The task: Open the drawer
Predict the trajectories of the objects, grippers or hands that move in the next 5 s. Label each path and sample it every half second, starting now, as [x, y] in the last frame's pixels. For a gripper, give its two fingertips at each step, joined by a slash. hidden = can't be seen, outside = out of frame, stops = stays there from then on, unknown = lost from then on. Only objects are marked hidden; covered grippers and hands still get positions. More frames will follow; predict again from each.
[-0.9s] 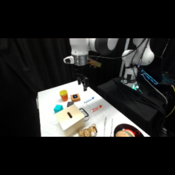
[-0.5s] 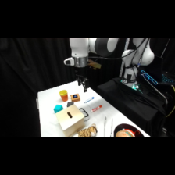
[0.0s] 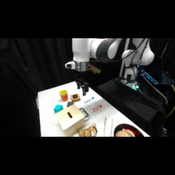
wooden drawer with red front: [74, 118] [74, 118] [74, 118] [74, 118] [74, 118] [74, 118] [74, 118] [74, 118] [75, 118] [77, 116] [82, 114]
gripper: [79, 88]/[84, 95] [79, 94]/[84, 100] [80, 98]/[85, 105] [79, 101]/[84, 108] [78, 103]/[83, 110] [77, 105]/[82, 111] [77, 106]/[82, 112] [78, 108]/[83, 114] [79, 109]/[84, 115] [80, 108]/[85, 115] [84, 106]/[89, 112]

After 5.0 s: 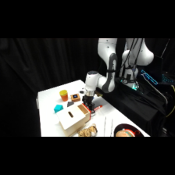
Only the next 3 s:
wooden drawer with red front: [82, 114] [86, 112] [88, 110] [90, 109] [91, 109] stops
red marker: [97, 109] [100, 106] [103, 105] [105, 105] stops
gripper: [84, 106]/[89, 112] [88, 103]/[93, 109] [90, 102]/[96, 107] [93, 100]/[98, 106] [94, 97]/[100, 102] [94, 94]/[100, 99] [92, 89]/[98, 94]

